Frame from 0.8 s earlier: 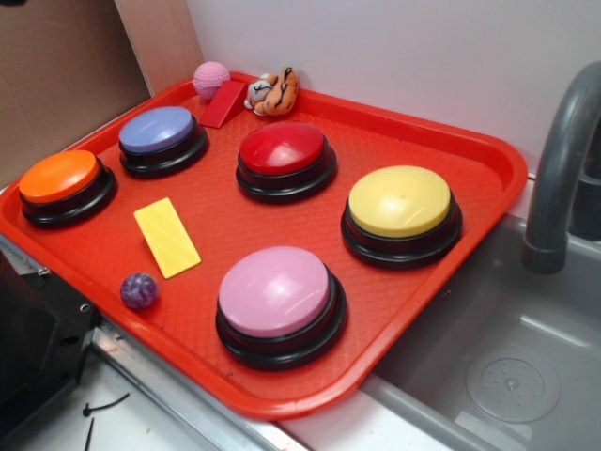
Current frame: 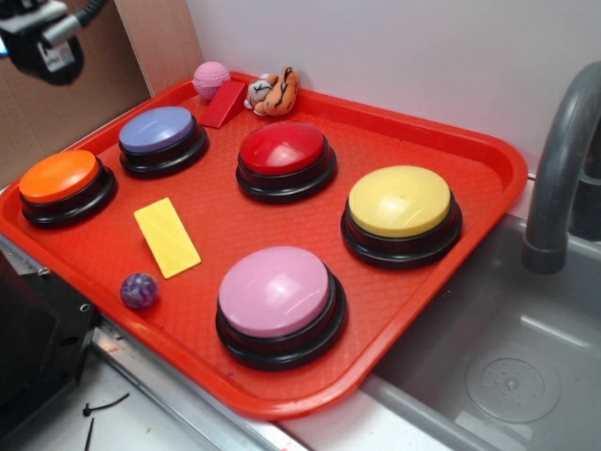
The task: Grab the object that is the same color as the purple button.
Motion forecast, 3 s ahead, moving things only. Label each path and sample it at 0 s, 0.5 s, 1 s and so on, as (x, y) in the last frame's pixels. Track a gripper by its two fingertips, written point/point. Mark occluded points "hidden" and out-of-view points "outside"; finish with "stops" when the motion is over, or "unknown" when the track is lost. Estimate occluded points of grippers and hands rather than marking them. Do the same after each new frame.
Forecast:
black robot gripper: (62, 81)/(24, 54) (101, 171)/(60, 132) (133, 252)/(90, 203) (144, 290)/(100, 237) (154, 314)/(108, 259) (164, 326)/(118, 271) (167, 327)/(128, 281)

